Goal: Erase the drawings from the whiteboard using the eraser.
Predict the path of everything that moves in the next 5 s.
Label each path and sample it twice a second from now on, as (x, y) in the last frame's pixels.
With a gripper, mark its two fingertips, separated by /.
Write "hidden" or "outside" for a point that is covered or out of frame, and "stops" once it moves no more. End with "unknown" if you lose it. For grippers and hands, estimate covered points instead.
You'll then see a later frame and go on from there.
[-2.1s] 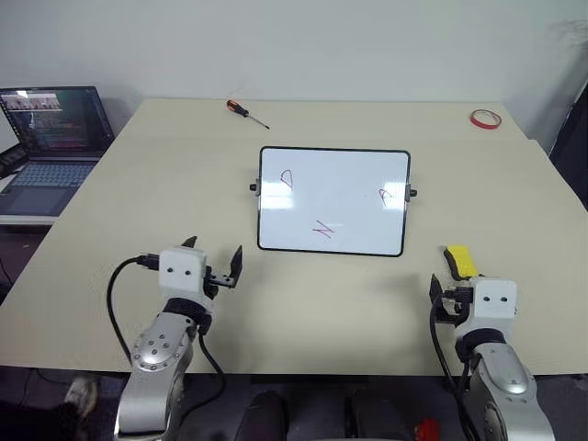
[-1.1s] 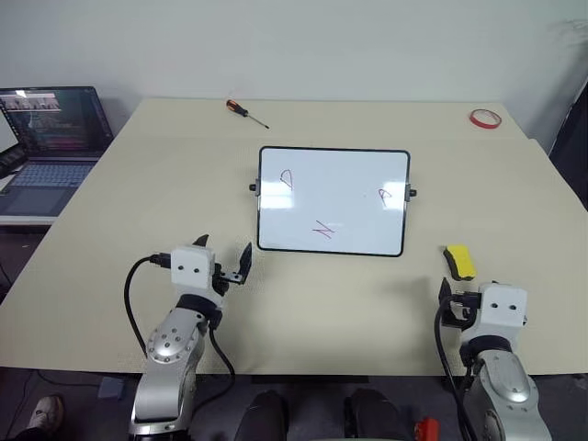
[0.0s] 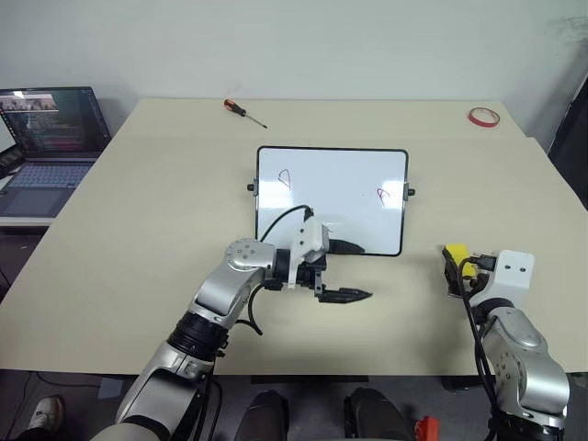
yellow and black eraser: (460, 263) (460, 263) (458, 262) (458, 257) (441, 230) (401, 180) (391, 193) (393, 219) (393, 196) (395, 213) (399, 227)
left gripper: (365, 251)/(372, 294) (367, 251)/(371, 294) (363, 248)/(368, 291) (360, 238)/(368, 281) (337, 201)/(358, 238) (325, 198)/(350, 230) (325, 197)/(350, 229) (326, 196)/(350, 229) (329, 195)/(353, 228) (328, 196)/(352, 230) (322, 198)/(347, 230)
right gripper: (447, 260)/(488, 263) (436, 254)/(479, 255) (447, 255)/(471, 255) (445, 250)/(469, 249) (427, 223)/(452, 223) (389, 175)/(413, 175) (378, 189)/(402, 188) (381, 216)/(404, 213) (380, 193)/(405, 189) (382, 211)/(406, 207) (386, 225)/(409, 221)

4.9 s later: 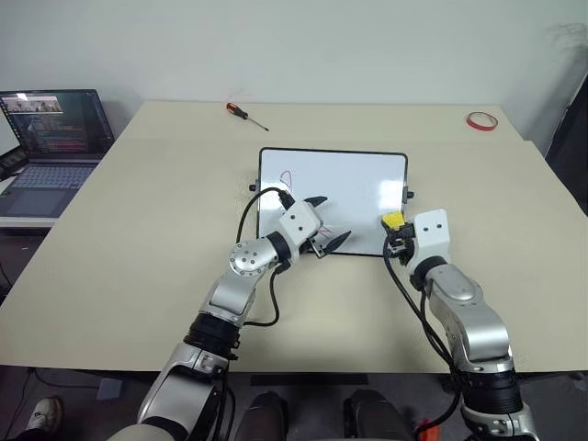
yellow and black eraser: (396, 227) (409, 226) (411, 227) (375, 209) (333, 188) (291, 166) (279, 190) (281, 164) (287, 178) (302, 169) (299, 170)
left gripper: (327, 198)/(351, 231) (303, 201)/(332, 230) (266, 214)/(300, 236) (261, 211)/(298, 233) (257, 208)/(294, 229) (253, 206)/(290, 226) (254, 207)/(291, 224) (253, 207)/(291, 224) (253, 211)/(292, 229) (256, 216)/(293, 232) (261, 215)/(298, 232)
right gripper: (384, 225)/(407, 221) (396, 226)/(419, 220) (398, 227)/(421, 220) (364, 210)/(385, 202) (323, 191)/(342, 181) (283, 171)/(300, 159) (274, 196)/(288, 183) (275, 171)/(290, 157) (282, 185)/(296, 171) (295, 175)/(311, 162) (292, 175)/(308, 162)

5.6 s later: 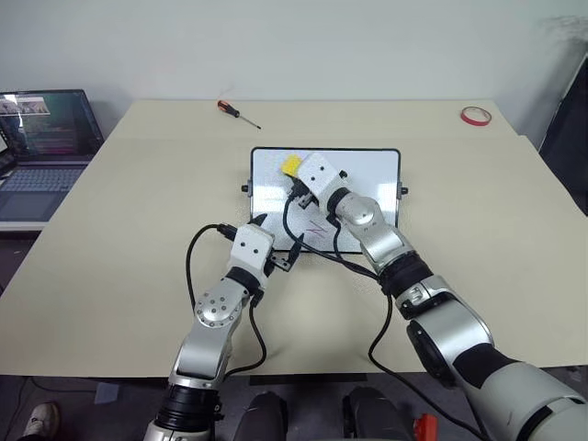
yellow and black eraser: (296, 170) (302, 198) (333, 216) (368, 246) (386, 253) (342, 209) (337, 219) (335, 214) (332, 217) (329, 226) (340, 217)
left gripper: (266, 214)/(304, 232) (267, 217)/(303, 236) (271, 227)/(305, 248) (275, 238)/(308, 263) (275, 235)/(308, 260) (268, 234)/(301, 258) (266, 230)/(300, 255) (267, 227)/(301, 250) stops
right gripper: (288, 175)/(305, 163) (293, 203)/(308, 188) (322, 220)/(340, 206) (357, 250)/(374, 236) (374, 255)/(391, 242) (331, 211)/(348, 199) (328, 223)/(344, 209) (327, 218)/(342, 205) (322, 221)/(337, 207) (321, 230)/(335, 216) (333, 222)/(347, 208)

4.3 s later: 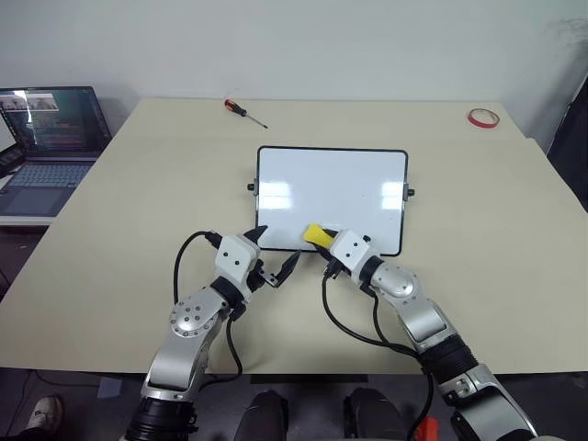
yellow and black eraser: (321, 239) (343, 206) (337, 234) (335, 235) (329, 248) (326, 216) (327, 238) (356, 223) (447, 231) (471, 252) (457, 260)
left gripper: (267, 226)/(301, 249) (270, 228)/(303, 252) (272, 227)/(305, 251) (273, 225)/(305, 250) (272, 224)/(305, 249) (271, 224)/(304, 248) (271, 226)/(303, 250) (280, 227)/(311, 253) (345, 237)/(361, 276) (393, 246)/(402, 289) (393, 241)/(402, 284)
right gripper: (311, 243)/(325, 229) (334, 210)/(350, 197) (330, 239)/(342, 224) (328, 240)/(341, 225) (322, 254)/(334, 238) (319, 220)/(332, 206) (321, 244)/(332, 228) (347, 228)/(362, 214) (435, 234)/(458, 223) (458, 250)/(483, 245) (444, 256)/(469, 251)

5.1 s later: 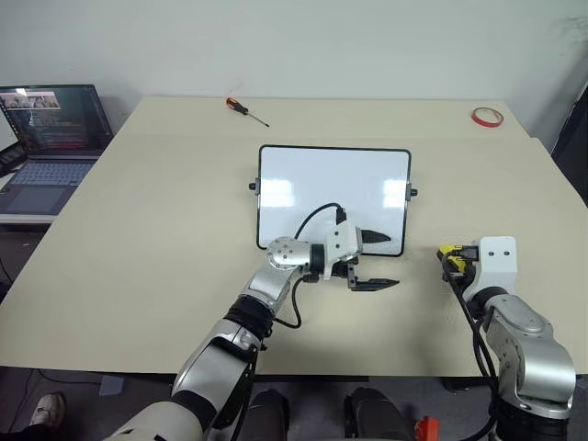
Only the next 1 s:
right gripper: (441, 256)/(465, 252) (434, 255)/(468, 253) (428, 245)/(472, 246)

